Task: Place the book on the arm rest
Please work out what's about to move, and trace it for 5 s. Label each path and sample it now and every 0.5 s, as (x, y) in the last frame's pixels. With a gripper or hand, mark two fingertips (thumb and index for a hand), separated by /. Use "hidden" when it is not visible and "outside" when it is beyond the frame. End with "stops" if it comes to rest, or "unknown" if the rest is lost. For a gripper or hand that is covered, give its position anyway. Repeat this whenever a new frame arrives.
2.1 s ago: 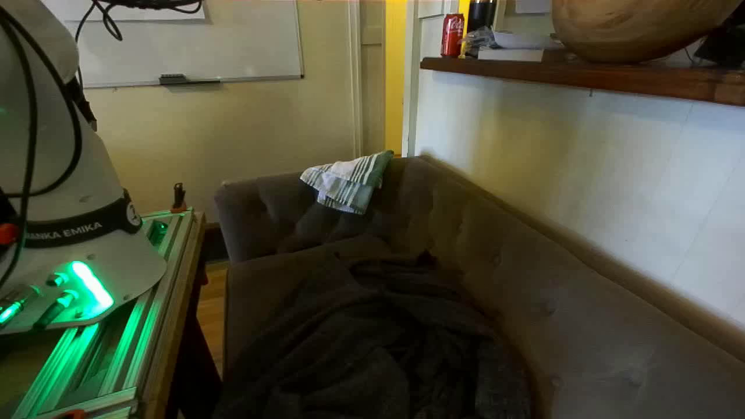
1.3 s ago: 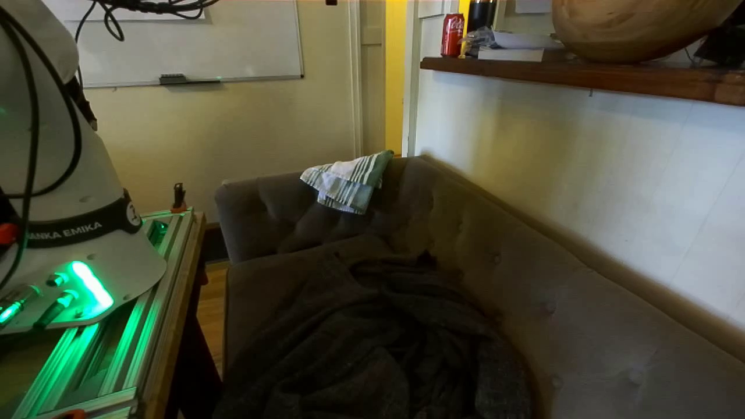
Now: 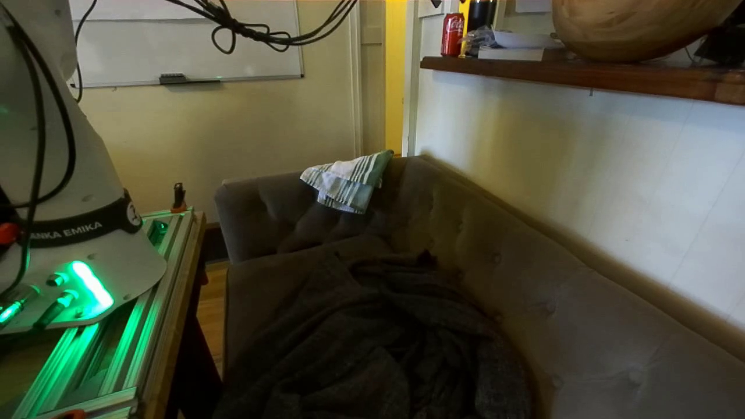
gripper: outside/(441, 4) (479, 7)/(454, 11) (490, 17)/(465, 19) (507, 14)/(483, 15) (516, 18)/(493, 22) (519, 7)/(495, 14) (523, 28)/(500, 33) (523, 41)/(502, 45) (524, 46)/(502, 50) (518, 43)/(497, 49) (513, 37)/(492, 44)

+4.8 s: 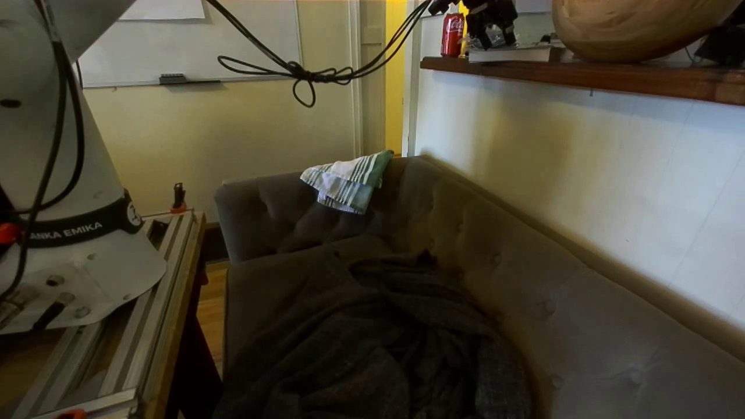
gripper: (512, 42)/(491, 50) (516, 19)/(494, 24) (517, 19)/(493, 23) (537, 33)/(513, 39) (537, 38)/(512, 46) (533, 37)/(509, 46) (512, 12)/(487, 18) outside outside outside outside

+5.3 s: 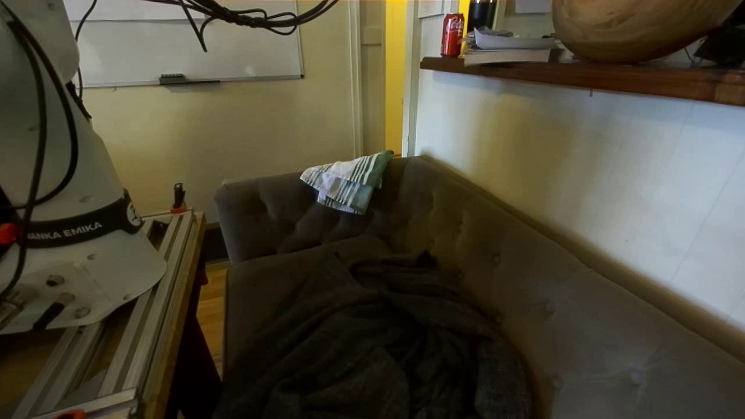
human hand with controller: outside outside outside outside outside outside outside outside (84, 36)/(98, 49) (95, 42)/(112, 55) (100, 46)/(121, 60)
gripper: outside outside outside outside outside outside/(419, 12) outside/(426, 40) (443, 7)/(434, 48) (440, 12)/(431, 51) (455, 20)/(446, 58) (465, 16)/(456, 54)

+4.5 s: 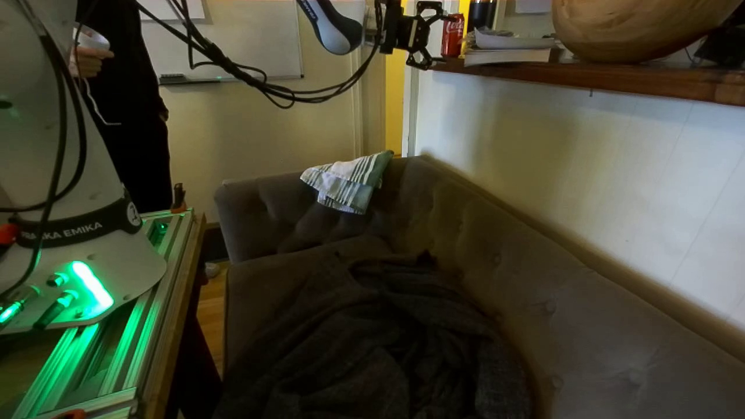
paperback book: (510, 50) (510, 50) (510, 50) (510, 50) (510, 50) (510, 52) (510, 53) (510, 45) (505, 20) hidden hidden
human hand with controller: (95, 42)/(113, 55) (101, 47)/(122, 61) (108, 49)/(131, 64) (119, 50)/(142, 63) (124, 53)/(147, 66) (115, 48)/(138, 62) (107, 42)/(130, 57) (102, 40)/(126, 55) outside outside outside
gripper: (456, 20)/(447, 58) (464, 16)/(456, 54) (459, 29)/(451, 64) (469, 34)/(460, 69) (477, 34)/(468, 70) (485, 38)/(474, 74) (496, 40)/(486, 70) (493, 44)/(490, 55) (488, 16)/(485, 26) outside outside

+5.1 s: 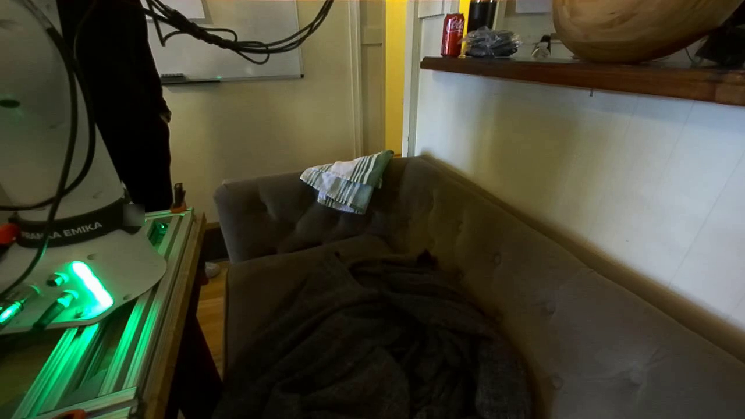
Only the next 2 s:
paperback book: hidden (417, 31) (397, 56) (400, 83) (405, 89)
gripper: outside (408, 13)/(403, 22) (389, 42)/(384, 49) (387, 72)/(383, 79) (396, 77)/(392, 84)

